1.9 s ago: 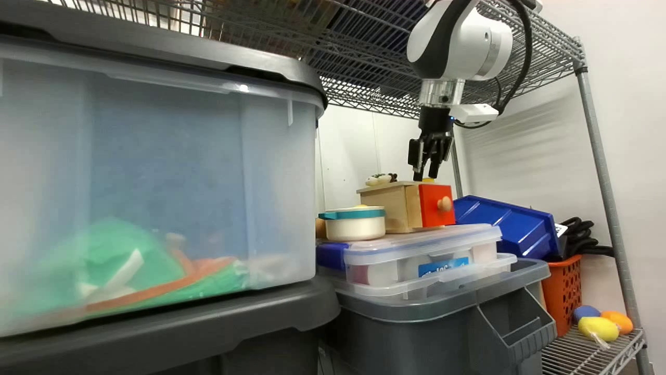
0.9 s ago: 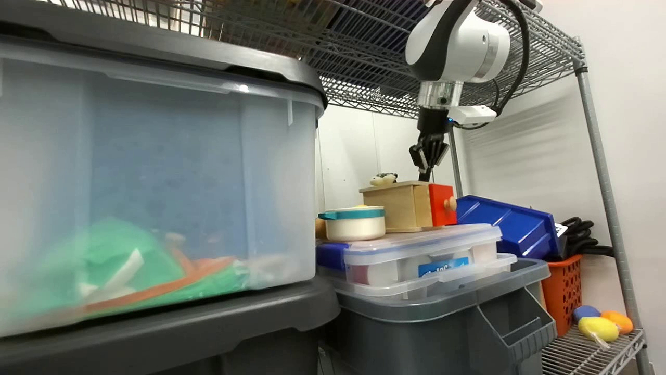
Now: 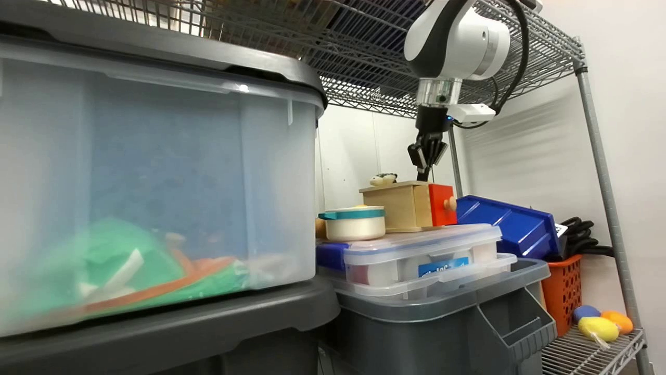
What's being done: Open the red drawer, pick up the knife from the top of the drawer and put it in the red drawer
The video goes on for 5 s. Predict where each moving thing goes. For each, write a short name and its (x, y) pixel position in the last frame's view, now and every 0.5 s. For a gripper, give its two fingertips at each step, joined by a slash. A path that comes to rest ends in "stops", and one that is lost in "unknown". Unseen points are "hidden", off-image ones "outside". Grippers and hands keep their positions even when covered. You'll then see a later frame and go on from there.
gripper: (421, 181)/(421, 181) (425, 180)/(424, 180) (436, 176)/(424, 179) (444, 173)/(425, 179) (447, 175)/(428, 181) (452, 175)/(434, 182) (455, 178)/(437, 185) (451, 179)/(434, 186) (444, 182)/(427, 188) (443, 172)/(426, 177) (445, 166)/(428, 172)

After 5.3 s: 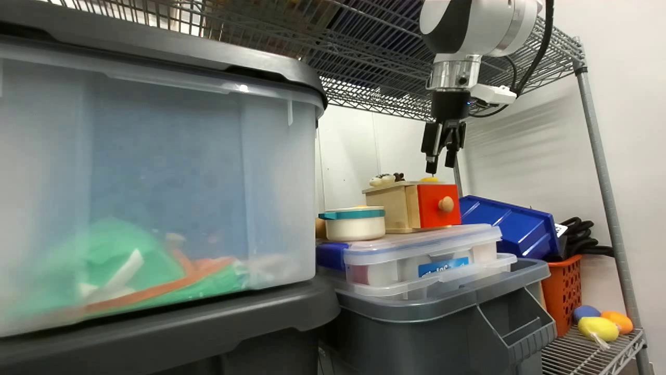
gripper: (448, 167)/(431, 172) (447, 167)/(430, 174) (445, 170)/(428, 177) (441, 173)/(424, 180) (436, 177)/(420, 184) (432, 184)/(417, 191) (428, 186)/(417, 191) (420, 180)/(417, 181) (419, 178)/(415, 179) (418, 168)/(415, 169) (420, 169)/(417, 170)

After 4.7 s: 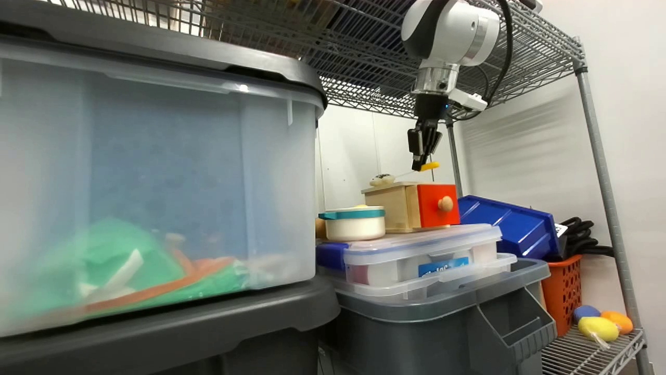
knife with yellow handle: (419, 170) (422, 171) (426, 179) (425, 176) (426, 174) (428, 175) (429, 178) (433, 178) (437, 176) stops
gripper: (419, 169)/(416, 169) (421, 170)/(418, 171) (425, 179)/(421, 180) (424, 176)/(420, 176) (425, 173)/(422, 174) (427, 174)/(424, 175) (429, 178)/(426, 179) (432, 178)/(428, 179) (436, 176)/(433, 176) stops

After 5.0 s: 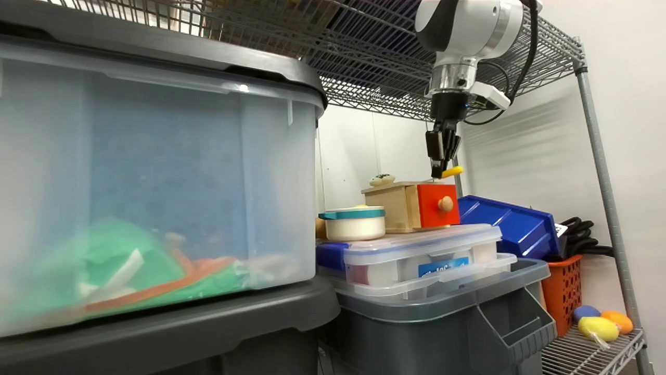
knife with yellow handle: (440, 176) (442, 177) (443, 177) (444, 177) (448, 178) (451, 179) (454, 180) (460, 181) (463, 181) stops
gripper: (439, 177)/(436, 177) (441, 178)/(438, 178) (442, 178)/(439, 178) (443, 178)/(439, 178) (447, 179)/(444, 179) (451, 181)/(448, 181) (453, 181)/(450, 181) (459, 183)/(456, 183) (462, 182)/(459, 182) stops

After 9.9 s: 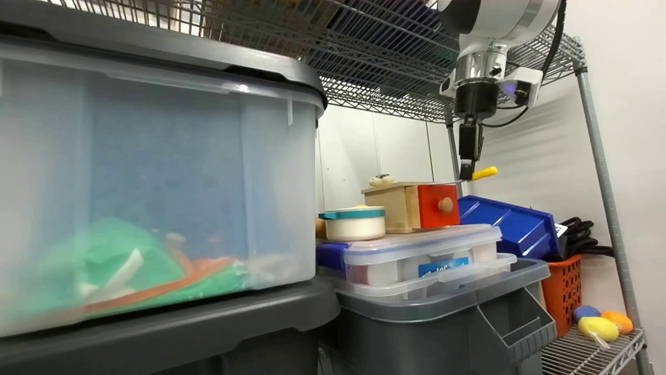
knife with yellow handle: (469, 178) (473, 177) (478, 176) (480, 171) (481, 174) (489, 170) (498, 166) (503, 166) (497, 164) (492, 167) (488, 171)
gripper: (466, 180)/(465, 180) (473, 182)/(472, 182) (476, 177)/(475, 176) (478, 172)/(477, 171) (478, 176)/(477, 175) (484, 175)/(484, 174) (495, 168)/(495, 166) (502, 168)/(501, 167) (494, 167)/(494, 165) (489, 166)/(489, 165) (490, 173)/(491, 173)

